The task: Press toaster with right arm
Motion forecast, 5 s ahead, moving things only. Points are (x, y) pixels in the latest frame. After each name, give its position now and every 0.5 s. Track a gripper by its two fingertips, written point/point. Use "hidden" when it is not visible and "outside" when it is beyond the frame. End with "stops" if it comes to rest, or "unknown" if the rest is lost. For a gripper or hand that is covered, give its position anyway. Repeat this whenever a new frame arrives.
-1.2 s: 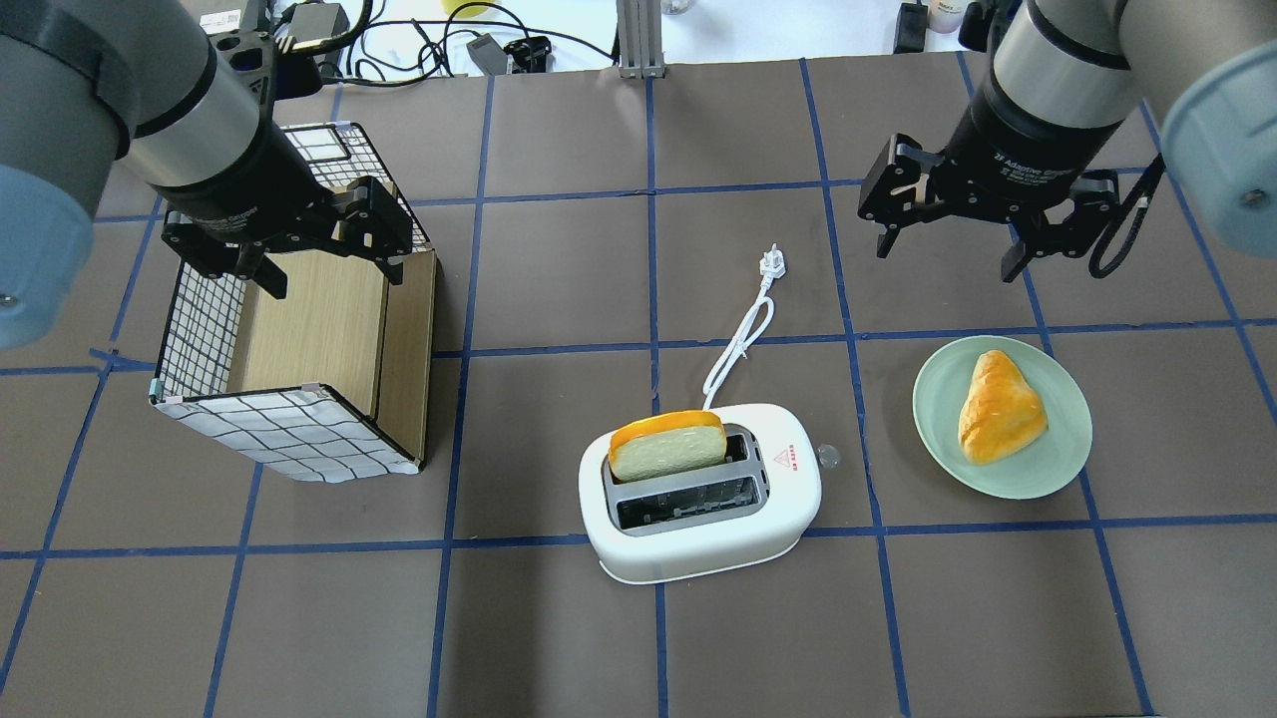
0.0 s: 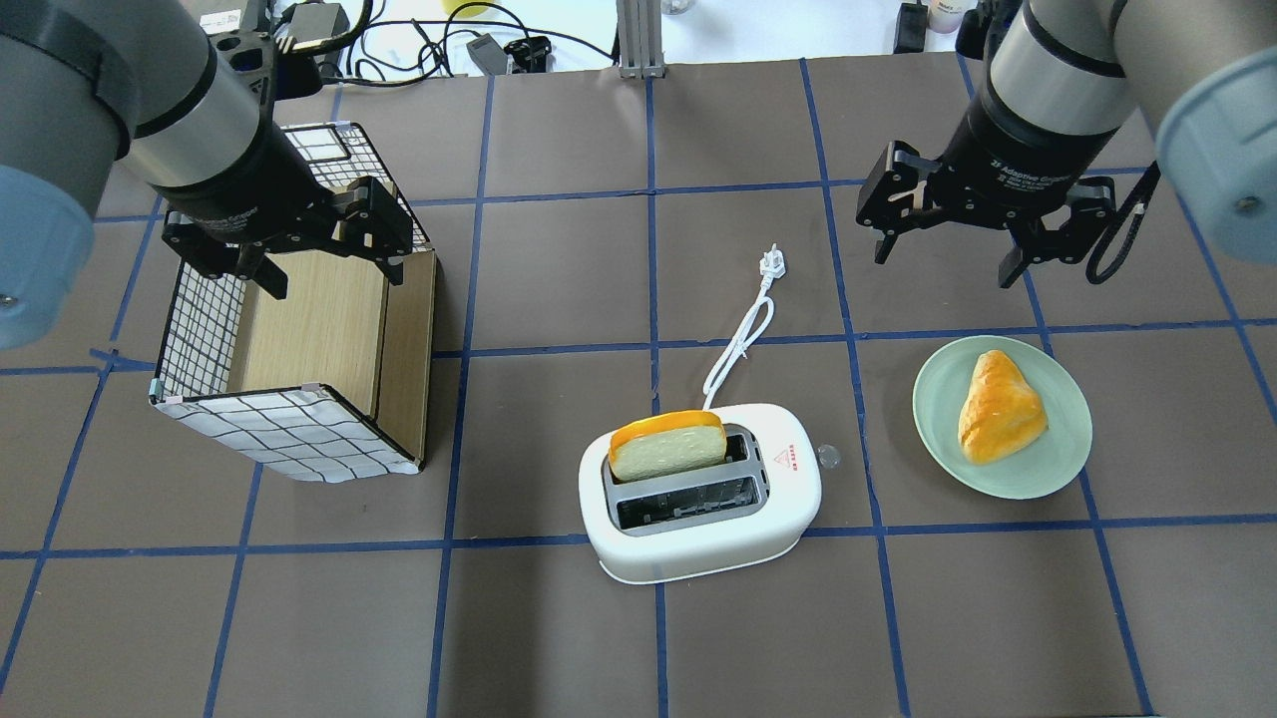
robot's right gripper: (885, 259)/(997, 281) (886, 265)/(998, 287) (886, 267)/(998, 289) (889, 268)/(995, 289) (896, 269)/(984, 287) (931, 286)/(939, 288) (924, 303)/(925, 303) (904, 330)/(905, 330) (864, 380)/(864, 380) (836, 429)/(836, 429) (828, 442)/(828, 442)

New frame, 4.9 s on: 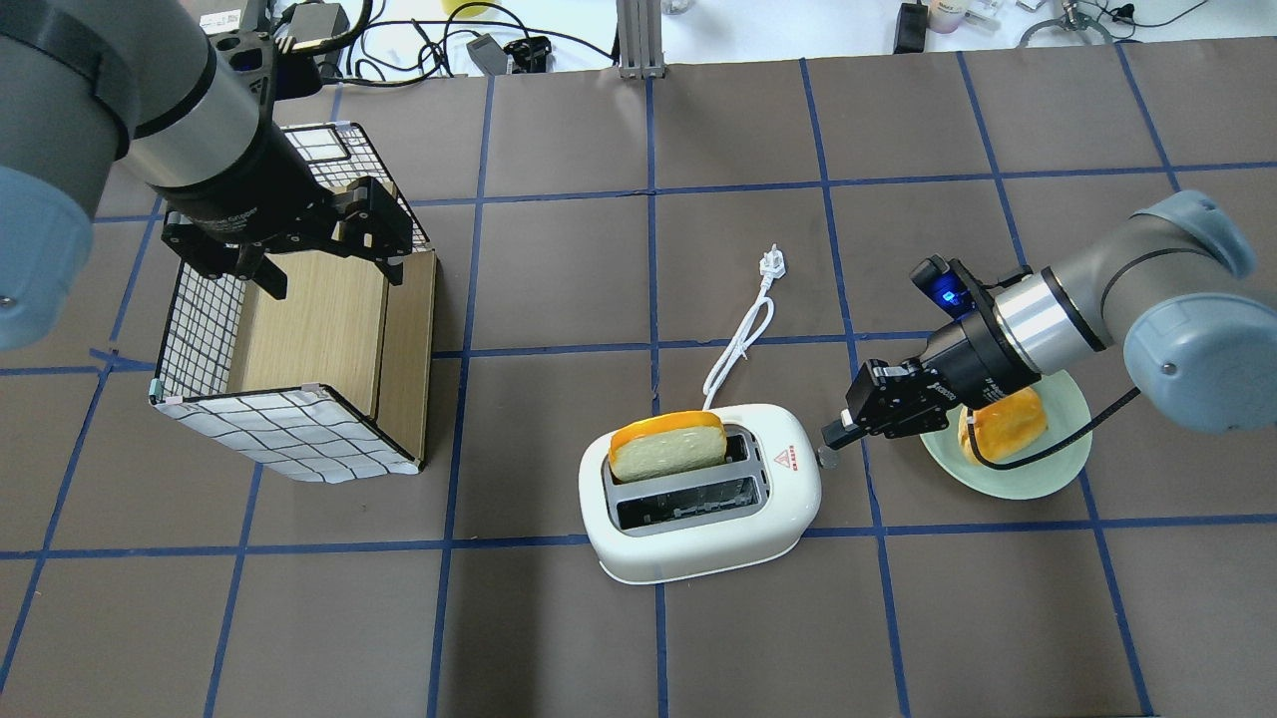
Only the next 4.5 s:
robot's right gripper: (828, 441)/(828, 441) (827, 448)/(827, 448) (826, 453)/(827, 453) (821, 461)/(822, 461) (822, 460)/(823, 460) (846, 433)/(855, 438) (919, 338)/(1000, 375) (1004, 284)/(1111, 318) (958, 270)/(1072, 294) (892, 274)/(1005, 294)

